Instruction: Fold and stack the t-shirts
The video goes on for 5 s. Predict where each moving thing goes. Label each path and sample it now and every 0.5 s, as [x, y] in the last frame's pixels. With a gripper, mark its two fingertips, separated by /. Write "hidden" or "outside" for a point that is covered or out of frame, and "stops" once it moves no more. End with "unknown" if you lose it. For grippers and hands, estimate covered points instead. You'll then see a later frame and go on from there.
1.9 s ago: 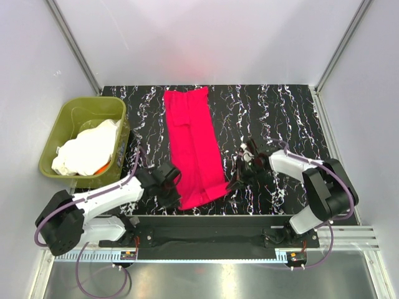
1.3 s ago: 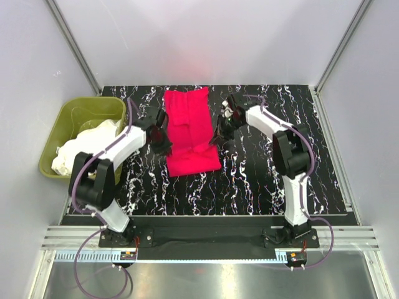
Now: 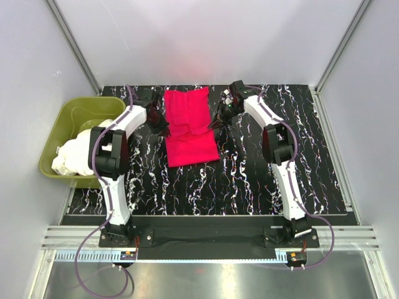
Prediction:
robot's left gripper: [169, 135]/[169, 135] [163, 131]/[171, 126] [155, 135]/[165, 131] [173, 149]/[178, 147] [176, 145]/[180, 144] [173, 127]/[178, 125] [172, 133]/[178, 131] [159, 131]/[169, 127] [164, 132]/[170, 130] [168, 131]/[168, 131] [168, 126]/[168, 126]
robot's right gripper: [209, 129]/[209, 129] [208, 125]/[210, 127] [221, 126]/[228, 130] [203, 139]/[203, 139] [196, 137]/[196, 137] [196, 122]/[196, 122] [203, 123]/[205, 124] [204, 119]/[213, 121] [207, 125]/[214, 125] [209, 123]/[209, 123] [212, 121]/[212, 121]

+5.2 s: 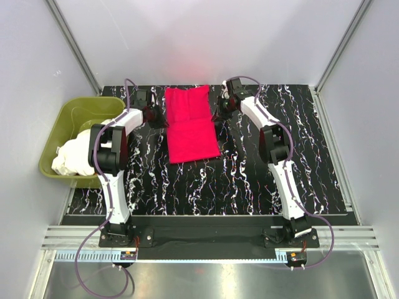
robot's left gripper: [168, 125]/[168, 125] [157, 121]/[166, 117] [183, 147]/[185, 146] [181, 153]/[182, 153] [179, 159]/[179, 159] [171, 159]/[180, 155] [161, 165]/[172, 158] [164, 166]/[172, 158] [165, 165]/[172, 158] [167, 162]/[170, 160] [173, 167]/[173, 167]
robot's right gripper: [213, 121]/[213, 121] [217, 114]/[221, 115] [206, 137]/[206, 137] [195, 152]/[195, 152] [205, 156]/[205, 156] [224, 159]/[225, 160] [214, 156]/[220, 161] [214, 154]/[219, 160] [214, 154]/[219, 159] [215, 155]/[217, 158] [219, 162]/[219, 162]

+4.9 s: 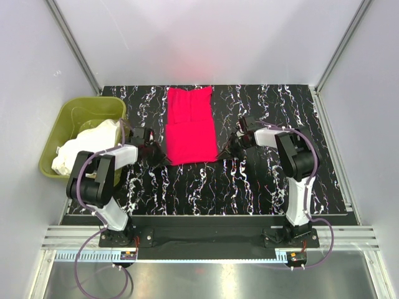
red t-shirt: [190, 127] [197, 155] [200, 180] [198, 175] [197, 161] [196, 151] [194, 144] [194, 139] [196, 134] [200, 131] [200, 131]
robot's left gripper: [171, 163]/[171, 163] [176, 197]/[176, 197] [176, 225]/[176, 225] [175, 210]/[175, 210] [176, 181]/[176, 181] [170, 155]/[170, 155] [171, 130]/[171, 130] [175, 116]/[175, 116] [180, 108]/[180, 108] [176, 104]/[183, 99] [171, 110]/[184, 107]
robot's right gripper: [217, 159]/[217, 159] [228, 190]/[228, 190] [231, 220]/[231, 220] [222, 208]/[222, 208] [222, 181]/[222, 181] [219, 158]/[219, 158] [220, 140]/[220, 140] [222, 129]/[222, 129] [224, 121]/[224, 121] [227, 117]/[227, 117] [237, 108]/[245, 115]

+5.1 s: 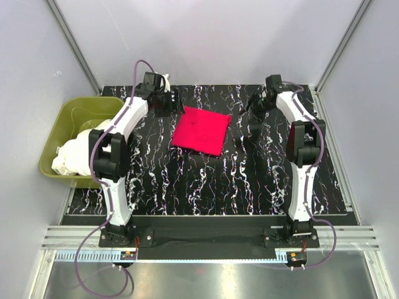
red t-shirt: [200, 131] [200, 131] [200, 131] [204, 149] [209, 167] [209, 168] [209, 168] [207, 162] stops
robot's left gripper: [170, 115]/[183, 113] [168, 130]/[182, 129] [175, 137]/[185, 136] [184, 151]/[185, 151] [176, 179]/[188, 177] [177, 148]/[188, 146] [181, 151]/[185, 150] [178, 146]/[182, 146] [188, 136]/[190, 136] [194, 168]/[194, 168] [186, 163]/[194, 161]
robot's right gripper: [237, 116]/[245, 124] [213, 144]/[222, 152] [216, 147]/[225, 153] [222, 153]/[222, 153] [231, 176]/[239, 180] [229, 144]/[237, 146] [229, 146]/[233, 148] [230, 143]/[231, 144] [227, 130]/[231, 133] [215, 141]/[215, 141] [225, 132]/[234, 138]

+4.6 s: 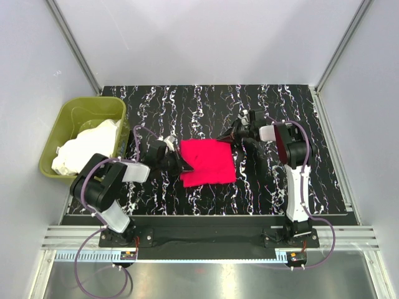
red t-shirt: [208, 163] [208, 162] [208, 162] [207, 163] [230, 151] [262, 133] [291, 115] [298, 108] [299, 105] stops
robot's left gripper: [193, 169]/[193, 169] [186, 154]/[194, 153] [180, 167]/[186, 167] [176, 167]/[182, 167] [173, 170]/[178, 170] [173, 175]/[178, 175] [177, 180]/[181, 180] [178, 183]/[181, 183] [178, 183]/[181, 183] [178, 182]/[181, 182] [179, 173]/[182, 173]
robot's right gripper: [218, 140]/[218, 140] [226, 132]/[237, 138] [228, 142]/[238, 146] [224, 146]/[228, 147] [241, 143]/[241, 143] [282, 120]/[282, 120] [308, 106]/[308, 106] [311, 99]/[311, 99] [314, 95]/[314, 95] [308, 91]/[321, 90] [305, 78]/[326, 78]

